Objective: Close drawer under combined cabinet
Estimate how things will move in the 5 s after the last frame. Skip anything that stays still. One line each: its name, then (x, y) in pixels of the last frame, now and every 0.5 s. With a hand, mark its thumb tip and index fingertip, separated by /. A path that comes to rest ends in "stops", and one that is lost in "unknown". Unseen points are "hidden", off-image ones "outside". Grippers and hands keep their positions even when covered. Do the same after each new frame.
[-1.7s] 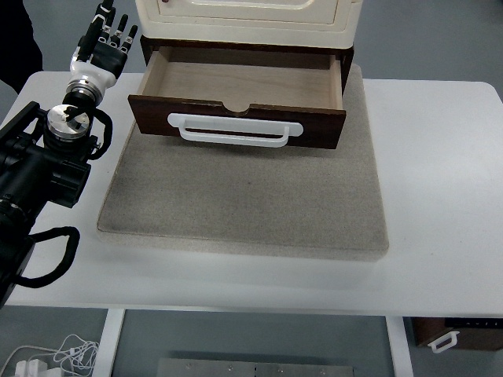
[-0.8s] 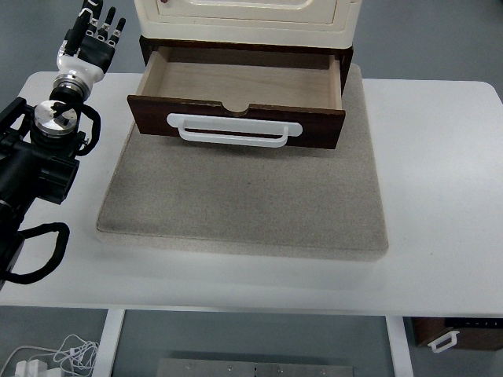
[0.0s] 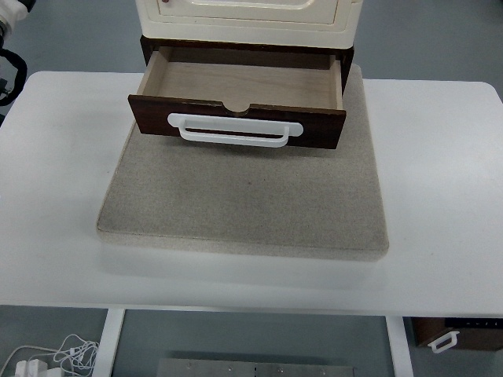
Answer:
dark wooden drawer with white handle: (240, 97) (240, 97) (240, 97) (240, 97) (240, 97) (240, 97) (240, 97) (240, 97) (240, 96) (242, 90) (244, 82)
black and white robot hand: outside outside outside outside outside (247, 217)/(311, 153) (232, 259)/(288, 211) (229, 245)/(273, 203) (228, 216)/(266, 175) (229, 199)/(264, 158) (223, 177)/(254, 138)

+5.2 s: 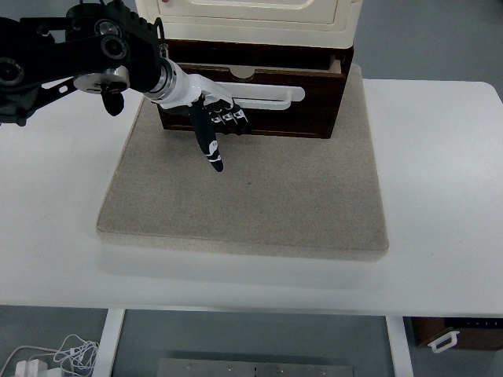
black and white robot hand: (220, 170)/(248, 131) (218, 150)/(241, 108) (212, 137)/(230, 94) (215, 133)/(235, 90) (230, 130)/(258, 83) (286, 112)/(335, 56) outside outside outside outside outside

